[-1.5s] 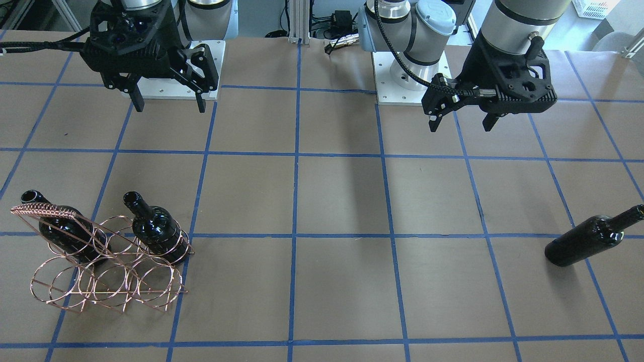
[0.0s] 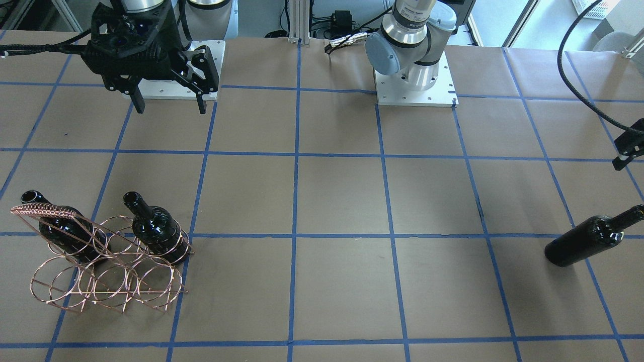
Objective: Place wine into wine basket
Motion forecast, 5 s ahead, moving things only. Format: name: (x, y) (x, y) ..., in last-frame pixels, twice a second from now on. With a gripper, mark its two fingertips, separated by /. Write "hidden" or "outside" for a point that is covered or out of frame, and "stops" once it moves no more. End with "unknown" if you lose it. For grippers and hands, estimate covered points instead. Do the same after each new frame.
dark wine bottle: (589, 238) (589, 238) (589, 238) (589, 238) (589, 238) (589, 238) (589, 238) (585, 236) (564, 227) (503, 209) (432, 187)
robot's left gripper: outside/(616, 165) outside/(618, 192) outside/(612, 212) outside/(609, 215) outside/(609, 218) (639, 222)/(610, 219) (634, 223)/(611, 220) (631, 220)/(616, 219) (608, 209)/(593, 208) (542, 190)/(527, 190) (454, 168)/(440, 171)

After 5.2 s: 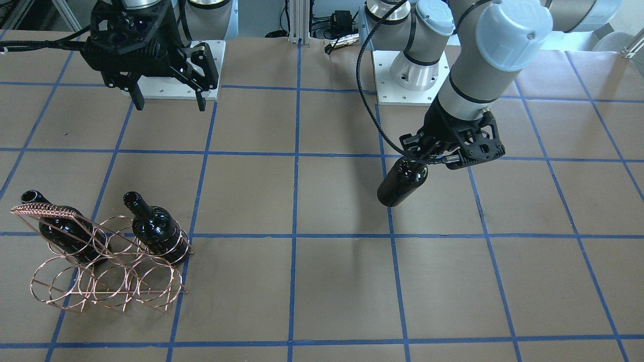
dark wine bottle: (404, 179) (371, 166) (365, 159) (364, 155) (366, 152) (366, 150) stops
robot's left gripper: (429, 161)/(415, 165) (383, 142)/(370, 146) (375, 135)/(363, 139) (380, 136)/(367, 139) (380, 134)/(367, 138) (380, 134)/(368, 137) (380, 133)/(367, 136) (384, 130)/(362, 135) (395, 126)/(357, 134) (430, 125)/(389, 132) (521, 126)/(475, 127)
robot's right gripper: (204, 112)/(148, 112) (204, 113)/(148, 112) (205, 113)/(149, 112) (205, 112)/(149, 112) (205, 112)/(149, 112) (205, 113)/(149, 112) (205, 113)/(149, 113) (205, 114)/(149, 114) (205, 114)/(149, 113) (207, 114)/(150, 114) (229, 116)/(174, 116)

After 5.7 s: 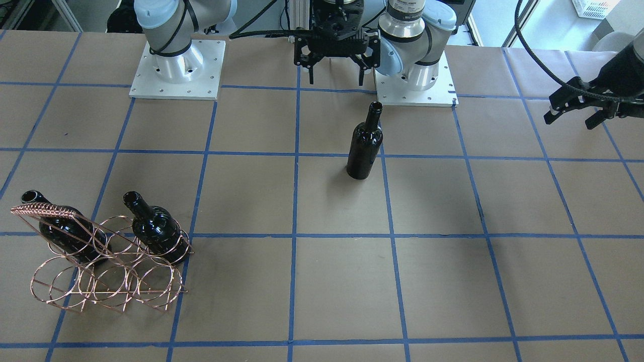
dark wine bottle: (365, 147) (365, 147) (365, 147) (366, 147) (366, 147) (296, 142) (207, 137) (137, 139) (120, 164) (102, 188) (89, 210)
robot's left gripper: (585, 125)/(547, 121) (589, 126)/(551, 122) (593, 127)/(554, 123) (592, 128)/(554, 123) (591, 128)/(553, 124) (591, 128)/(552, 124) (580, 127)/(540, 125) (526, 126)/(482, 127) (489, 133)/(443, 134) (488, 132)/(440, 134) (483, 132)/(436, 134)
robot's right gripper: (361, 85)/(316, 83) (390, 95)/(350, 92) (393, 113)/(356, 110) (388, 116)/(362, 113) (380, 115)/(367, 113) (344, 103)/(330, 100) (233, 95)/(216, 93) (109, 95)/(89, 94) (71, 120)/(50, 119) (69, 158)/(49, 158) (73, 172)/(53, 172)

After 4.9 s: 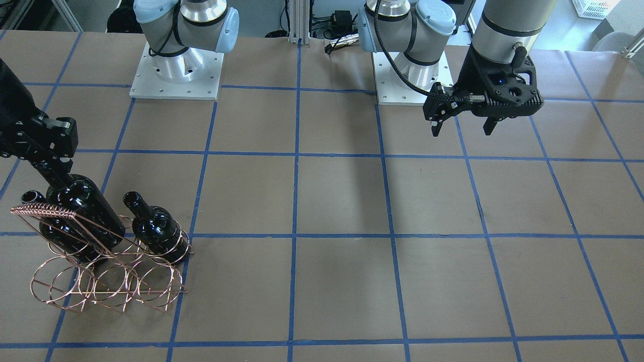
dark wine bottle: (88, 208) (96, 217) (104, 225) (109, 230) stops
robot's right gripper: (72, 171)/(53, 171) (81, 175)/(62, 176) (92, 188)/(74, 188) (100, 200)/(81, 201) (94, 177)/(46, 184) (101, 110)/(37, 115) (182, 97)/(125, 99) (201, 101)/(145, 108) stops

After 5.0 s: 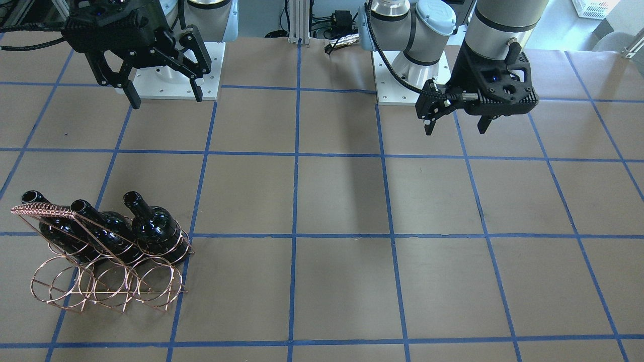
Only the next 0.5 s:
robot's right gripper: (200, 104)/(144, 111) (191, 88)/(136, 90)

